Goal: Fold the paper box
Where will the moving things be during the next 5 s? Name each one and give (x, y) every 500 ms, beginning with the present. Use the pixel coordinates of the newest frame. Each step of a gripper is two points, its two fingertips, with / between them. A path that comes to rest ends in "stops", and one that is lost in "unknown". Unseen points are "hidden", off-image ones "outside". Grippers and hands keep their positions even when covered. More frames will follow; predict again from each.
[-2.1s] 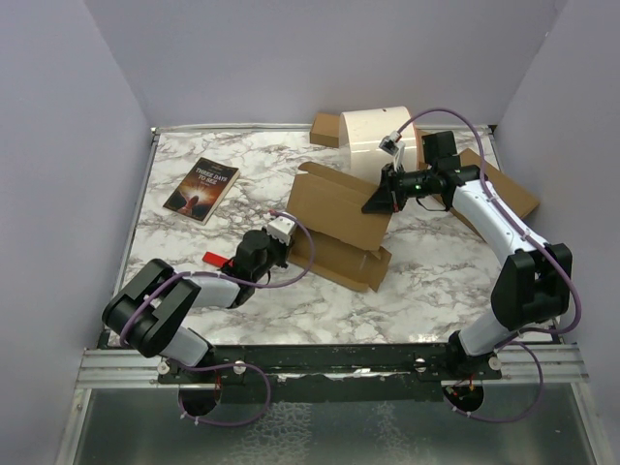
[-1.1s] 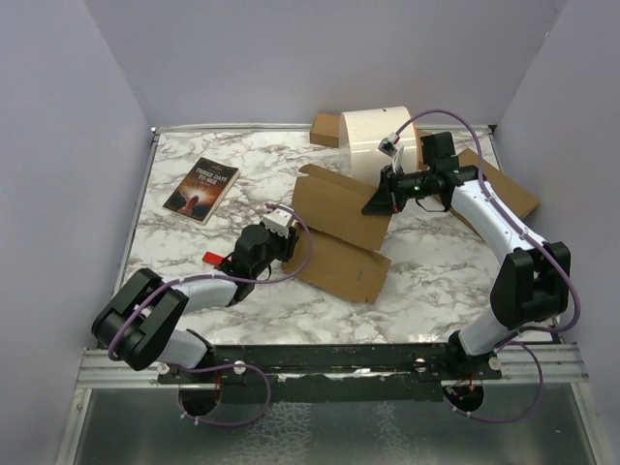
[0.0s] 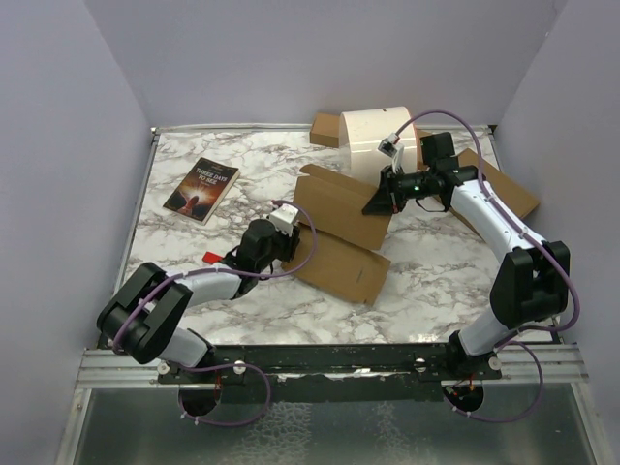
brown cardboard box with hinged lid: (339, 235) (339, 237) (337, 238) (328, 241) (320, 250) (320, 255) (320, 255) (320, 255) (321, 257) (315, 267) (310, 259)
robot's left gripper: (288, 233)/(299, 239) (287, 234)/(297, 239) (292, 242)/(292, 242) (283, 254)/(284, 254) (277, 272)/(283, 271) (267, 265)/(292, 260) (242, 248)/(262, 236) (266, 239)/(272, 232) (275, 229)/(276, 229) (268, 247)/(268, 247) (261, 233)/(261, 233)
robot's right gripper: (363, 211)/(363, 211) (362, 212)/(363, 211) (362, 215)/(363, 214) (363, 223)/(373, 210) (375, 248)/(389, 234) (372, 256)/(385, 251) (369, 261)/(381, 259) (368, 261)/(379, 259) (368, 262)/(379, 259) (369, 258)/(380, 251) (362, 265)/(370, 251)

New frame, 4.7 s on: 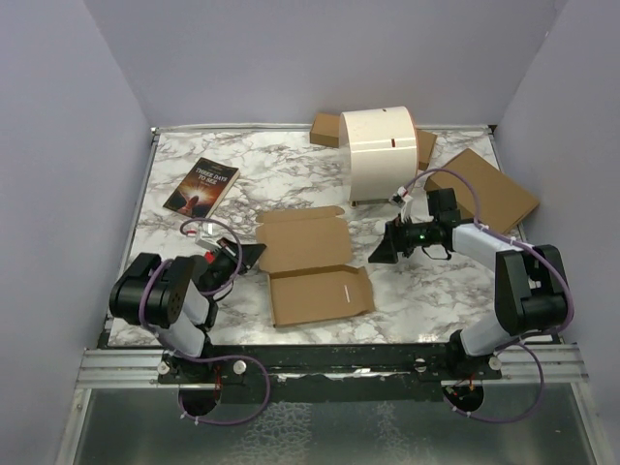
brown cardboard box with hinged lid: (312, 266) (308, 254) (313, 256) (318, 261) (322, 265) (327, 266) (334, 268) stops
robot's left gripper: (263, 243)/(264, 243) (261, 231)/(262, 231) (268, 232)/(269, 232) (275, 236)/(275, 236) (280, 240)/(280, 241) (284, 236)/(289, 242) (298, 235)/(298, 236) (297, 243)/(297, 243) stops
robot's right gripper: (369, 259)/(379, 251) (361, 262)/(364, 236) (361, 266)/(360, 237) (360, 246)/(365, 223) (358, 238)/(358, 234) (362, 232)/(362, 230) (364, 231)/(364, 229) (379, 244)/(378, 218) (379, 263)/(377, 243) (369, 262)/(368, 246) (365, 267)/(363, 252)

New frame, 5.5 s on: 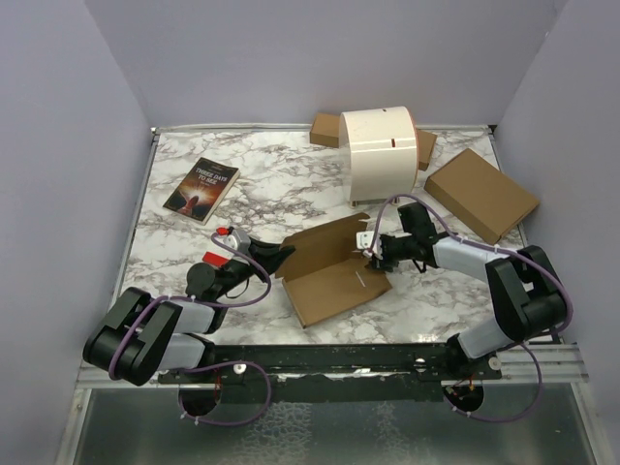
robot's right gripper: (365, 266)/(364, 251) (361, 262)/(360, 258) (355, 273)/(353, 260) (359, 277)/(355, 257) (380, 287)/(373, 260) (388, 297)/(379, 270) (374, 287)/(369, 265) (367, 289)/(363, 268) (380, 268)/(382, 247) (375, 258)/(380, 246) (376, 267)/(380, 260)

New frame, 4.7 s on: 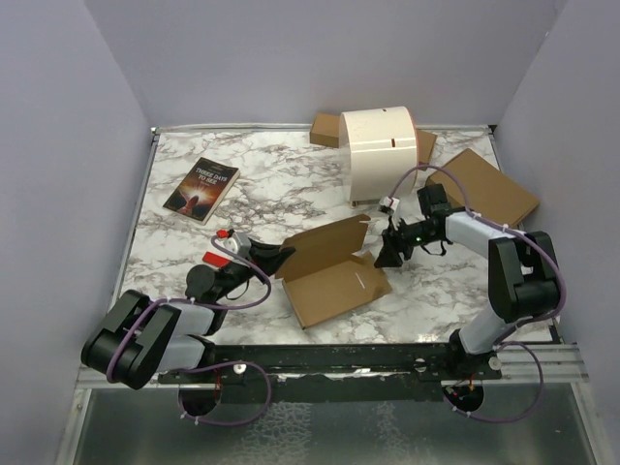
brown cardboard box with hinged lid: (332, 270) (332, 270) (331, 269) (332, 260) stops
robot's left gripper: (294, 246)/(294, 246) (294, 246)/(294, 246) (294, 245)/(294, 246) (295, 239)/(295, 239) (302, 235)/(302, 236) stops
robot's right gripper: (375, 264)/(380, 255) (376, 269)/(380, 262) (374, 267)/(374, 266) (374, 252)/(374, 251) (369, 247)/(370, 246) (367, 253)/(368, 251) (364, 262)/(367, 254) (366, 264)/(368, 255) stops

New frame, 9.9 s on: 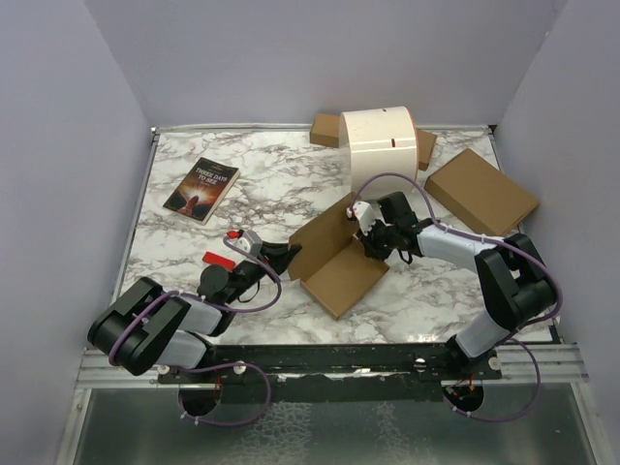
brown cardboard box with hinged lid: (336, 257) (336, 260) (335, 259) (335, 257) (335, 254) (333, 252) (335, 249) (338, 246) (341, 240) (338, 237) (337, 236)
robot's left gripper: (300, 244)/(300, 244) (299, 243)/(300, 243) (299, 242)/(300, 243) (300, 243)/(300, 244) (300, 242)/(301, 242) (301, 241)/(301, 242) (300, 241)/(300, 241) (301, 235)/(301, 235) (302, 220)/(306, 226) (260, 198)/(282, 207) (242, 241)/(260, 235)
robot's right gripper: (368, 253)/(370, 251) (370, 262)/(375, 252) (371, 269)/(376, 259) (373, 261)/(376, 255) (365, 257)/(372, 247) (364, 247)/(369, 241) (361, 249)/(371, 238) (381, 244)/(394, 224) (380, 240)/(389, 216) (377, 244)/(385, 218) (375, 241)/(381, 216)

